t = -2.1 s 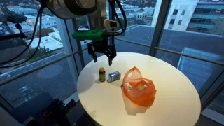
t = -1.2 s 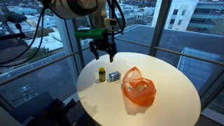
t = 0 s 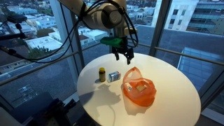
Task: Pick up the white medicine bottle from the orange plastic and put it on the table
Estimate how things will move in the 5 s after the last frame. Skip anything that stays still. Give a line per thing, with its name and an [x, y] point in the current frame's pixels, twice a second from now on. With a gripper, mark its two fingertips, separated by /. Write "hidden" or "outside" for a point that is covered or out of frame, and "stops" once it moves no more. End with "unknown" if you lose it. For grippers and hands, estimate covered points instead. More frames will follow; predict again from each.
white medicine bottle: [142, 87] [142, 87] [142, 87] [142, 87] [142, 87] [142, 87] [142, 87] [142, 87] [141, 86] [141, 84] [142, 79]
gripper: [128, 64]/[118, 60] [134, 69]/[125, 64] [135, 68]/[125, 63] [137, 73]/[128, 67] [138, 79]/[130, 72] [142, 82]/[134, 74] [146, 83]/[137, 75] [147, 84]/[139, 76] [147, 84]/[140, 78] [146, 82]/[142, 79] [148, 77]/[143, 73]

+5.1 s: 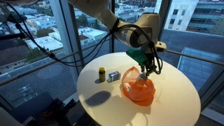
white medicine bottle: [142, 79] [137, 70] [128, 62] [122, 58] [119, 58] [117, 60] [115, 61] [115, 62] [115, 64] [115, 65] [116, 67]
gripper: [147, 76]/[143, 72] [143, 67]/[139, 64] [133, 56]/[129, 54] [124, 52]/[120, 50] [124, 53]/[120, 51] [122, 55]/[118, 53] [118, 57]/[115, 55] [118, 58]/[114, 56] [118, 60]/[115, 58] [118, 62]/[115, 60] [119, 62]/[116, 60]

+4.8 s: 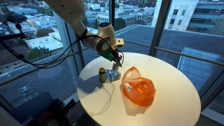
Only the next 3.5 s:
gripper: [119, 62]/[115, 60] [120, 62]/[116, 60] [120, 63]/[116, 61] [121, 63]/[115, 60] [121, 63]/[114, 59] [120, 62]/[113, 58] [119, 63]/[111, 59] [117, 62]/[109, 57]

